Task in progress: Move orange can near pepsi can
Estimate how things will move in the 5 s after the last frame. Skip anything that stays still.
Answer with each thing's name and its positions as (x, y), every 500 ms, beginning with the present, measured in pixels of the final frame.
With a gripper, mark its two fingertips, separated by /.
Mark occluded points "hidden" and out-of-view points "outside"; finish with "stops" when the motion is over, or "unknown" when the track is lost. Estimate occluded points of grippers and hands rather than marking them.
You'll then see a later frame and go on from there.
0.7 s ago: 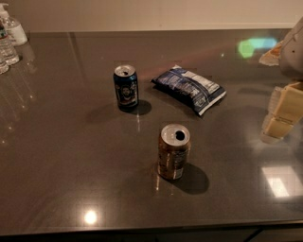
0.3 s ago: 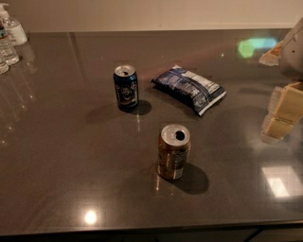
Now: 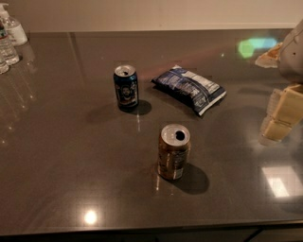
orange can: (173, 152) (173, 152) (173, 152) (173, 152) (173, 152) (173, 151) (172, 150) (170, 143) (167, 125) (164, 110) (158, 104)
robot gripper: (256, 63)/(264, 143) (229, 75)/(244, 154) (207, 86)/(226, 165) (189, 97)/(210, 175) (177, 105)/(197, 182) (167, 114)/(184, 182) (163, 124)/(175, 169) (158, 125)/(166, 154) (155, 108)/(161, 134) (152, 92)/(156, 116) (148, 86)/(151, 110)

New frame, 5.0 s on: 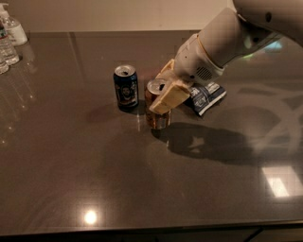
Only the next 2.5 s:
orange can: (158, 104) (151, 104) (145, 105) (142, 105) stops
robot gripper: (148, 86)/(151, 110) (141, 87)/(143, 109) (136, 88)/(138, 108) (135, 85)/(136, 111) (139, 76)/(139, 119) (141, 69)/(141, 125)

